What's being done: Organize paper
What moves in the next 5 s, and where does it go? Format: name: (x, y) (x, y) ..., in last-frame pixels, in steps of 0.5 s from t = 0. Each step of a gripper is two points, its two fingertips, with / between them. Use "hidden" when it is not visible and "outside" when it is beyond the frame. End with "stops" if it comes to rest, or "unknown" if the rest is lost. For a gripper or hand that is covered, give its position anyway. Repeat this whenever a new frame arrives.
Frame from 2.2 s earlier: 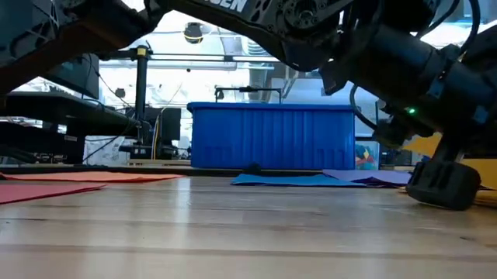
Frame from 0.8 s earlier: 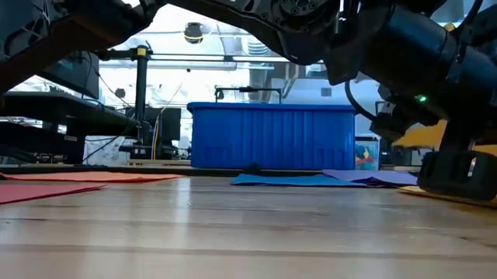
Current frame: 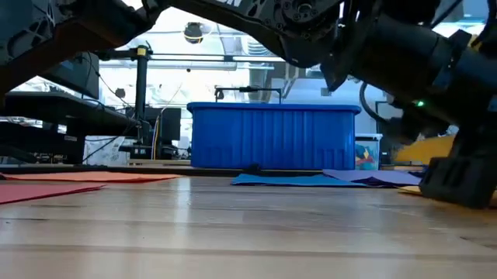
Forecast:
yellow paper sheet: (458, 152) (458, 144) (469, 153) (473, 153) (478, 152) (463, 163) (458, 188) (458, 193) stops
left gripper: outside outside outside outside outside (495, 143)/(495, 81) (491, 180)/(495, 100) (495, 193)/(495, 142) (495, 164)/(495, 126) outside outside

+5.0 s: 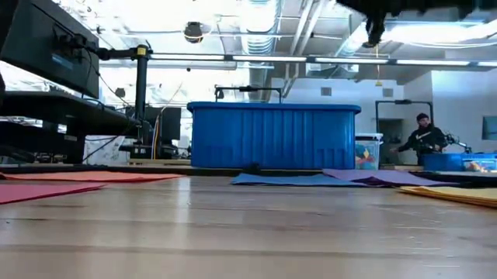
left gripper: outside outside outside outside outside (163, 50)/(162, 47) (137, 63)/(136, 59) (127, 68)/(125, 64) stops
right gripper: (337, 2)/(338, 0) (363, 47)/(364, 43) (391, 50)/(393, 46) (395, 73)/(396, 69) (394, 78)/(395, 74) stops

